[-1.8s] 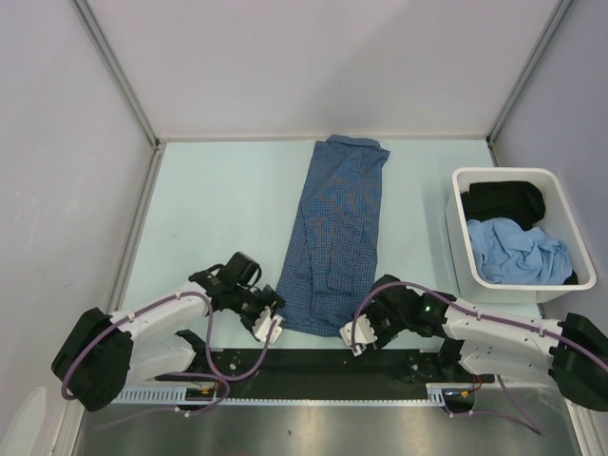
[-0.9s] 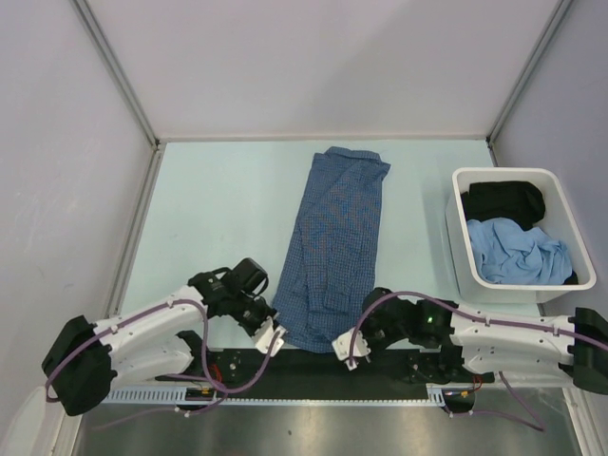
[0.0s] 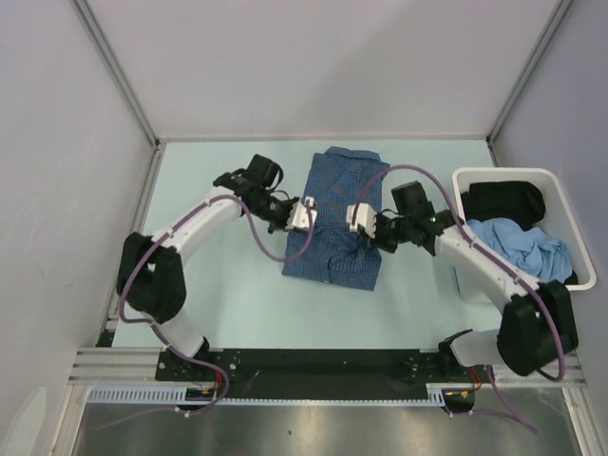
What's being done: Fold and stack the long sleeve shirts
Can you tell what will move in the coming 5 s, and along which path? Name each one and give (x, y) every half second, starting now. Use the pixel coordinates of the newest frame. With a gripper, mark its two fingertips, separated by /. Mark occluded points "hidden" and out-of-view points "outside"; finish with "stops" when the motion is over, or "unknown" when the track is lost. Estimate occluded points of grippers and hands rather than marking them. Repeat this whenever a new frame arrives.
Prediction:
robot's left gripper: (305, 232)/(305, 232) (314, 201)/(314, 201) (309, 196)/(309, 206) (284, 187)/(294, 203) (300, 195)/(312, 204) (301, 201)/(312, 207) (315, 219)/(327, 223) (318, 248)/(324, 251) (306, 269)/(312, 263) (314, 250)/(320, 249) (300, 248)/(307, 244)
robot's right gripper: (365, 243)/(365, 243) (367, 211)/(367, 211) (367, 217)/(370, 205) (366, 208)/(367, 206) (337, 222)/(338, 222) (333, 205)/(335, 205) (353, 199)/(360, 200) (334, 251)/(341, 254) (350, 262)/(354, 269) (330, 255)/(335, 258) (345, 237)/(351, 242)

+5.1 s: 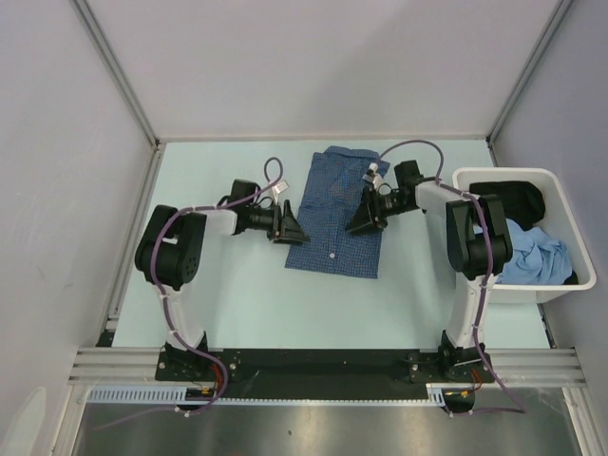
dark blue checked shirt: (339, 214) (339, 214) (339, 214) (339, 214) (339, 214) (336, 230) (334, 245) (331, 252) stops
robot's left gripper: (303, 243)/(310, 239) (308, 220)/(316, 214) (289, 207)/(302, 220) (309, 258)/(308, 281) (316, 264)/(316, 264) (312, 278)/(312, 278) (309, 300)/(309, 300) (308, 302)/(308, 302) (317, 260)/(317, 260) (316, 249)/(316, 249) (316, 245)/(316, 245)
robot's right gripper: (346, 229)/(352, 233) (350, 215)/(355, 218) (347, 204)/(350, 205) (325, 221)/(328, 221) (327, 225)/(329, 225) (323, 231)/(326, 231) (323, 245)/(326, 244) (323, 265)/(325, 265) (325, 289)/(326, 288) (325, 270)/(327, 268) (339, 222)/(347, 220)

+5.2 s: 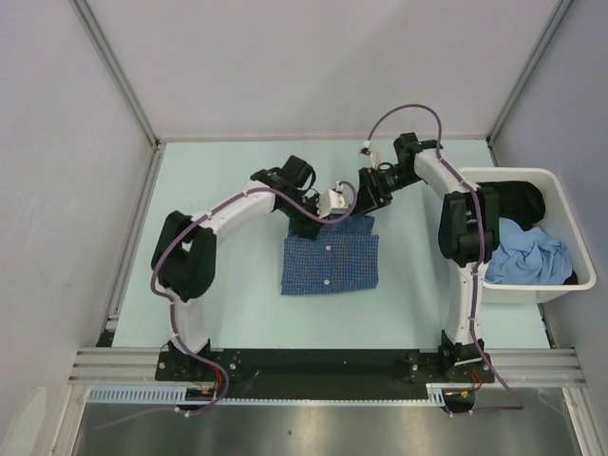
dark blue checked shirt: (331, 251) (331, 251) (331, 251) (331, 251) (331, 249) (330, 245) (329, 242) (328, 238) (327, 226) stops
robot's left gripper: (315, 233)/(316, 238) (289, 211)/(295, 222) (294, 230)/(301, 237) (296, 240)/(301, 245) (297, 243)/(297, 243) (297, 222)/(297, 222) (294, 223)/(294, 223) (295, 205)/(295, 205) (293, 202)/(293, 202) (268, 195)/(282, 196) (314, 253)/(323, 249)
robot's right gripper: (351, 214)/(359, 214) (367, 219)/(377, 219) (366, 243)/(371, 241) (367, 242)/(368, 241) (365, 240)/(365, 240) (366, 220)/(366, 220) (359, 228)/(359, 228) (364, 212)/(364, 212) (357, 204)/(357, 204) (361, 183)/(373, 183) (318, 248)/(327, 252)

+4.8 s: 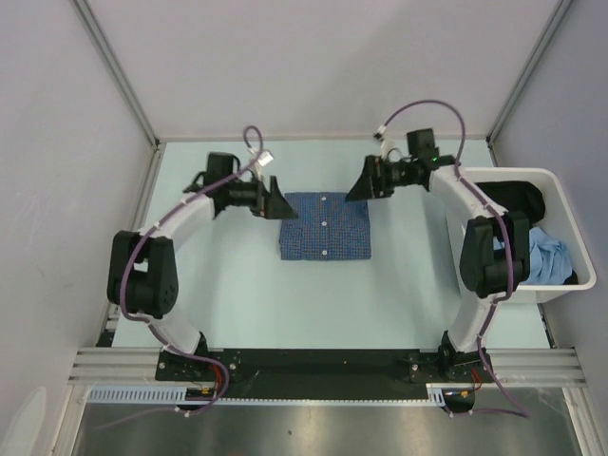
dark blue checked shirt: (326, 227) (326, 227) (326, 227) (326, 227) (326, 227) (326, 227) (326, 227) (322, 239) (319, 249) stops
robot's left gripper: (286, 213)/(298, 216) (304, 260)/(311, 250) (312, 228)/(321, 227) (295, 234)/(305, 225) (308, 204)/(319, 198) (272, 208)/(287, 208) (274, 254)/(283, 253) (293, 284)/(293, 284) (284, 258)/(289, 261) (279, 203)/(290, 206) (298, 223)/(305, 223)
robot's right gripper: (345, 200)/(357, 199) (330, 246)/(337, 257) (333, 212)/(339, 222) (344, 206)/(350, 215) (344, 192)/(349, 194) (352, 188)/(360, 190) (358, 244)/(369, 248) (361, 250)/(367, 251) (357, 232)/(365, 230) (353, 228)/(361, 224) (347, 243)/(354, 240)

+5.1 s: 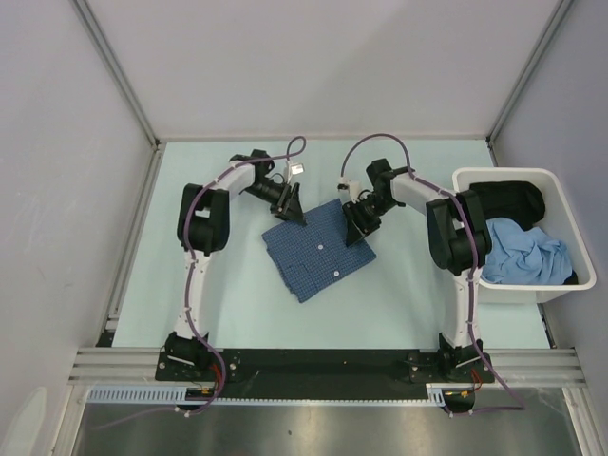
dark blue checked shirt: (319, 249) (316, 245) (290, 217) (250, 167) (285, 213) (294, 230) (294, 232) (298, 238) (308, 251) (322, 269) (332, 276)
robot's left gripper: (301, 226)/(307, 225) (305, 227)/(305, 227) (278, 193)/(278, 193) (262, 165)/(262, 165) (312, 238)/(312, 238) (321, 226)/(333, 246) (251, 217)/(268, 223) (250, 226)/(266, 231) (252, 233)/(265, 237) (236, 254)/(249, 255) (241, 255)/(252, 253)
robot's right gripper: (347, 245)/(354, 242) (346, 245)/(354, 242) (354, 221)/(364, 220) (346, 213)/(357, 218) (347, 230)/(357, 241) (341, 234)/(353, 248) (318, 236)/(329, 252) (328, 245)/(328, 245) (339, 249)/(339, 249) (333, 251)/(333, 251) (327, 248)/(319, 243)

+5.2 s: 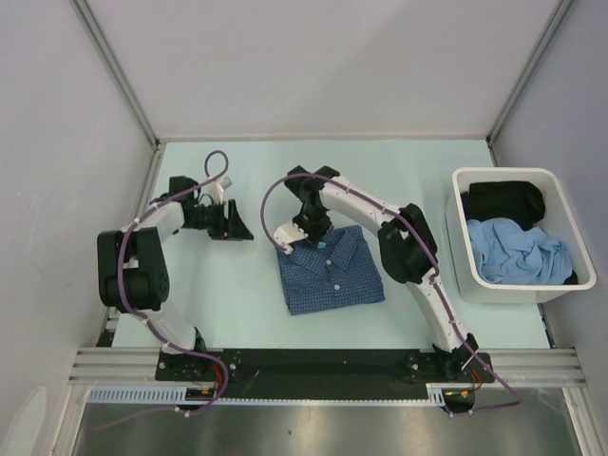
robot's left gripper: (244, 238)/(254, 238) (272, 240)/(282, 241) (287, 240)/(287, 240) (272, 230)/(279, 231) (278, 251)/(286, 251) (283, 251)/(288, 251) (284, 249)/(288, 249) (285, 247)/(287, 247) (284, 239)/(285, 239) (280, 241)/(282, 241) (253, 224)/(273, 230)
robot's right gripper: (320, 238)/(311, 230) (342, 212)/(342, 199) (365, 243)/(372, 242) (362, 232)/(367, 231) (357, 248)/(363, 247) (359, 248)/(365, 247) (359, 245)/(365, 243) (362, 247)/(362, 247) (367, 235)/(367, 235) (364, 232)/(364, 232) (364, 222)/(371, 216)

